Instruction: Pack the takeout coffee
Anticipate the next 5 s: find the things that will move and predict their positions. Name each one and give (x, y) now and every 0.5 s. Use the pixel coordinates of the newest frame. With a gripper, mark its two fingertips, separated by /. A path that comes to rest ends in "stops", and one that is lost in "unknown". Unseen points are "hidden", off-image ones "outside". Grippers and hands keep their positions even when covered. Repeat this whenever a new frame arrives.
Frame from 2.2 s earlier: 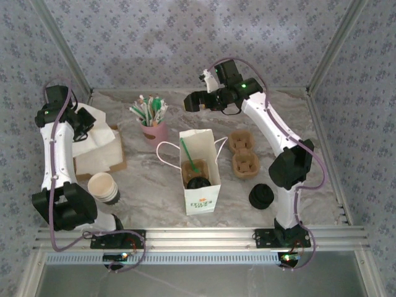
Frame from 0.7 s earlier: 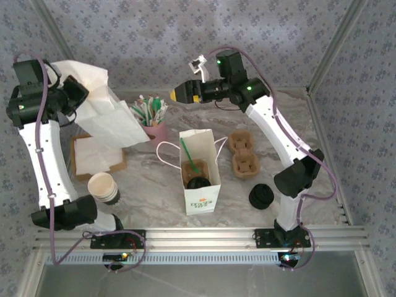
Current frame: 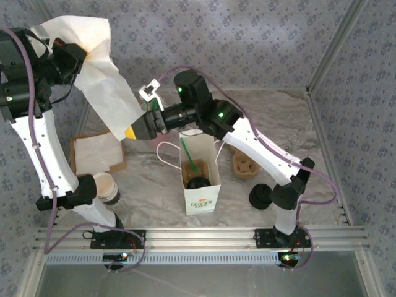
white paper napkin: (96, 70) (96, 74) (108, 89) (127, 107) (138, 103) (147, 94) (154, 87) (151, 89) (148, 92) (146, 102) (144, 103)
robot's left gripper: (85, 53)/(85, 53) (78, 55)/(78, 55) (91, 65)/(91, 65) (109, 85)/(109, 85) (124, 92)/(124, 92) (122, 101)/(118, 78) (124, 122)/(118, 99) (136, 119)/(122, 99) (130, 111)/(110, 94) (139, 104)/(122, 87) (138, 99)/(136, 95)
robot's right gripper: (127, 134)/(135, 129) (118, 127)/(133, 124) (118, 120)/(132, 115) (118, 112)/(129, 104) (124, 98)/(128, 96) (131, 87)/(132, 87) (146, 69)/(146, 69) (146, 68)/(147, 68) (142, 83)/(142, 84) (136, 101)/(137, 102) (135, 105)/(135, 105)

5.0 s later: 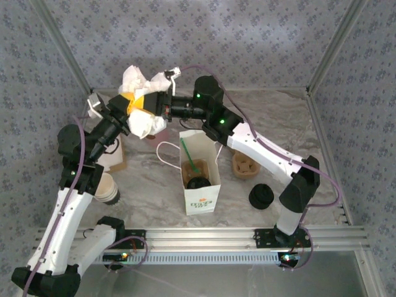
white paper napkin: (144, 103) (147, 108) (159, 112) (170, 115) (179, 121) (181, 133) (184, 146) (187, 152) (190, 157) (194, 163) (195, 165)
robot's left gripper: (139, 100)/(136, 95) (140, 104)/(140, 103) (158, 104)/(159, 104) (190, 125)/(192, 125) (194, 130)/(195, 130) (212, 141)/(213, 141) (192, 152)/(193, 152) (197, 153)/(198, 153) (194, 156)/(196, 156) (197, 163)/(198, 163) (195, 159)/(204, 160)
robot's right gripper: (135, 105)/(135, 105) (138, 106)/(143, 111) (193, 100)/(204, 106) (233, 102)/(244, 111) (236, 105)/(246, 115) (238, 107)/(248, 117) (238, 108)/(248, 118) (238, 107)/(247, 118) (231, 112)/(241, 121) (230, 114)/(240, 122) (229, 114)/(238, 123)

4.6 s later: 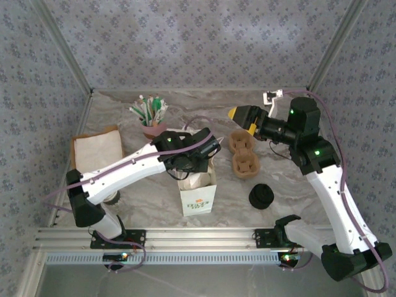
robot's left gripper: (197, 163)/(198, 163) (194, 156)/(206, 157) (192, 147)/(198, 148) (187, 143)/(191, 143) (195, 156)/(195, 156) (195, 140)/(202, 140) (187, 144)/(193, 145) (190, 154)/(196, 155) (183, 123)/(202, 125) (118, 124)/(148, 119) (105, 148)/(132, 139)
robot's right gripper: (230, 114)/(239, 122) (228, 115)/(238, 123) (227, 116)/(237, 124) (226, 117)/(236, 125) (226, 117)/(236, 125) (225, 117)/(236, 125) (225, 118)/(235, 127) (225, 119)/(235, 128) (225, 121)/(237, 127) (241, 124)/(258, 128) (250, 132)/(270, 134)

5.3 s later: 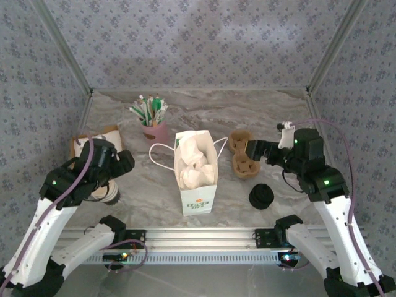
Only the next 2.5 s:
robot's left gripper: (106, 167)/(128, 157) (102, 168)/(126, 157) (86, 151)/(109, 140) (89, 149)/(110, 140) (91, 142)/(113, 136) (96, 143)/(117, 137)
robot's right gripper: (248, 144)/(268, 146) (264, 148)/(288, 151) (284, 149)/(306, 158) (275, 147)/(297, 153) (269, 142)/(291, 145) (265, 141)/(286, 142)

